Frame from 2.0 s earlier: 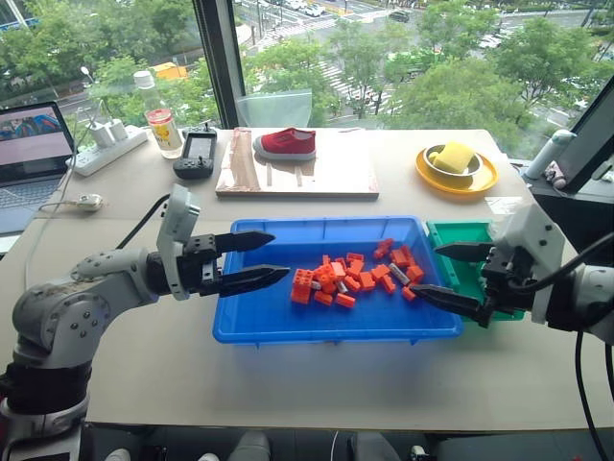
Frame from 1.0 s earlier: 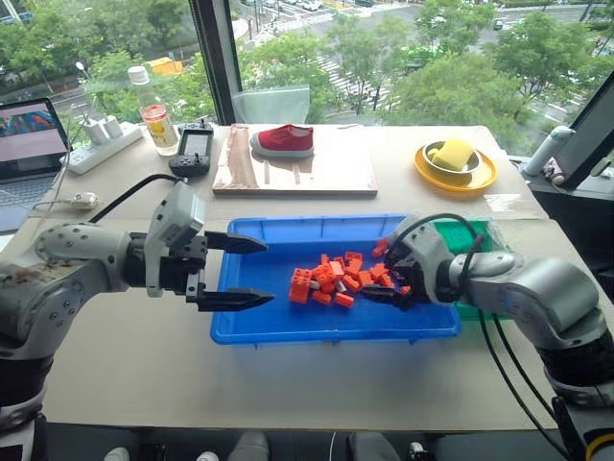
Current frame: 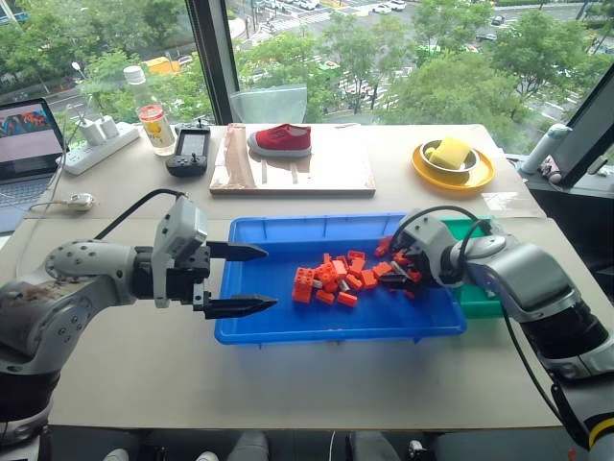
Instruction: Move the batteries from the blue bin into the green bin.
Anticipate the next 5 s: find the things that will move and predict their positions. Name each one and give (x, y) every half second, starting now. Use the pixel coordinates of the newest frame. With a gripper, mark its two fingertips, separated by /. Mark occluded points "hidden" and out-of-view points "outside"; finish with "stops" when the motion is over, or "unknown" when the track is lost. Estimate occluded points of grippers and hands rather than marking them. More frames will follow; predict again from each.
grey battery: (399, 271) (400, 271) (402, 271) (402, 272) (403, 274) (399, 275) (395, 276) (393, 277) (392, 277) (385, 277) (382, 276)
left gripper: (269, 254)/(278, 301) (270, 252)/(281, 299) (272, 249)/(283, 296) (274, 249)/(287, 296) (273, 249)/(286, 296) (273, 251)/(285, 298) (272, 253)/(284, 300) (272, 252)/(287, 297) (274, 250)/(289, 296) (278, 248)/(293, 293) (279, 248)/(294, 293)
right gripper: (390, 255)/(377, 279) (398, 255)/(386, 278) (405, 256)/(396, 279) (407, 260)/(398, 283) (409, 265)/(421, 290) (403, 266)/(408, 290) (397, 266)/(392, 288) (394, 267)/(392, 291) (391, 268)/(392, 292) (385, 267)/(393, 297) (380, 266)/(384, 288)

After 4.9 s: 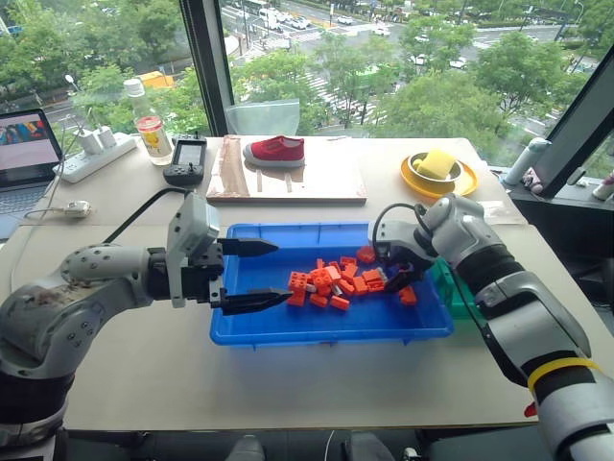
grey battery: (383, 277) (379, 274) (378, 271) (410, 222) (505, 223) (489, 252) (472, 280) hidden hidden hidden hidden
large orange building block: (297, 289) (297, 289) (299, 288) (302, 287) (297, 284) (297, 284) (297, 284) (297, 284) (296, 284) (292, 285) (285, 288)
left gripper: (279, 248)/(294, 293) (280, 249)/(295, 294) (281, 249)/(295, 294) (280, 249)/(294, 294) (278, 248)/(291, 293) (265, 242)/(281, 285) (253, 237)/(271, 278) (234, 233)/(255, 272) stops
right gripper: (380, 266)/(385, 289) (377, 268)/(380, 282) (376, 266)/(378, 278) (410, 219)/(408, 229) (502, 213)/(494, 224) (462, 198)/(443, 218) (421, 183)/(393, 211) (347, 254)/(333, 280) (332, 262)/(320, 285) (326, 265)/(316, 281) (338, 261)/(330, 276)

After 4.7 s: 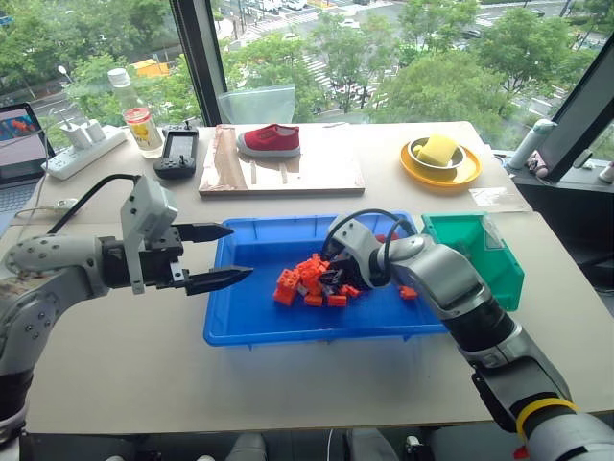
grey battery: (326, 288) (323, 287) (321, 287) (319, 286) (321, 287) (320, 286) (336, 272) (374, 239) (442, 220) hidden hidden
right gripper: (324, 267)/(318, 279) (347, 258)/(339, 274) (370, 248)/(360, 270) (354, 243)/(341, 264) (315, 269)/(307, 291) (315, 278)/(314, 297) (333, 269)/(334, 280) (374, 237)/(371, 246) (444, 220)/(437, 228) (468, 209)/(449, 231) (463, 188)/(426, 210)

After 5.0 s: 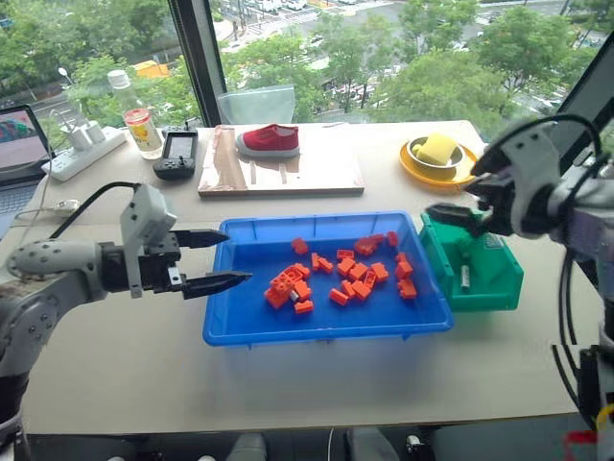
grey battery: (291, 292) hidden hidden hidden (290, 291) (289, 289) (286, 289) (286, 291) (281, 295) (282, 288) (312, 266)
large orange building block: (278, 290) (277, 290) (276, 290) (275, 289) (280, 282) (305, 249) (362, 262) hidden hidden hidden hidden
left gripper: (229, 237)/(252, 275) (213, 244)/(234, 283) (197, 250)/(215, 291) (196, 245)/(213, 286) (200, 243)/(217, 284) (204, 241)/(221, 281) (206, 243)/(223, 284) stops
right gripper: (463, 188)/(426, 210) (389, 221)/(362, 245) (315, 255)/(297, 280) (280, 269)/(268, 292) (285, 267)/(276, 281) (316, 235)/(305, 249) (347, 245)/(333, 272) (275, 279)/(266, 310) (272, 283)/(268, 312) (277, 282)/(277, 297) (312, 261)/(310, 272)

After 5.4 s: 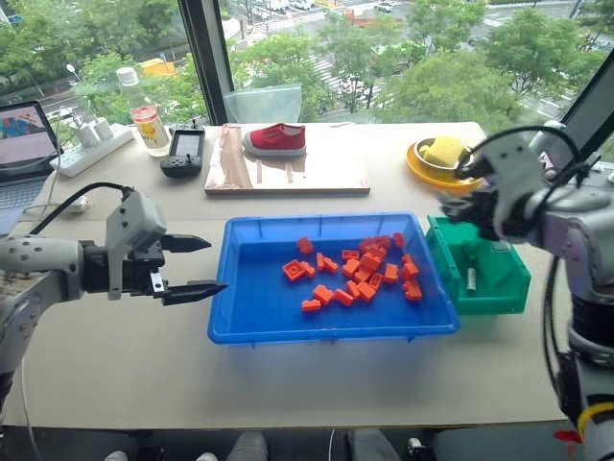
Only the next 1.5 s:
left gripper: (212, 245)/(228, 285) (219, 245)/(236, 285) (226, 244)/(244, 284) (230, 244)/(248, 283)
right gripper: (448, 199)/(442, 208) (461, 229)/(450, 250) (431, 236)/(411, 268) (408, 242)/(383, 279)

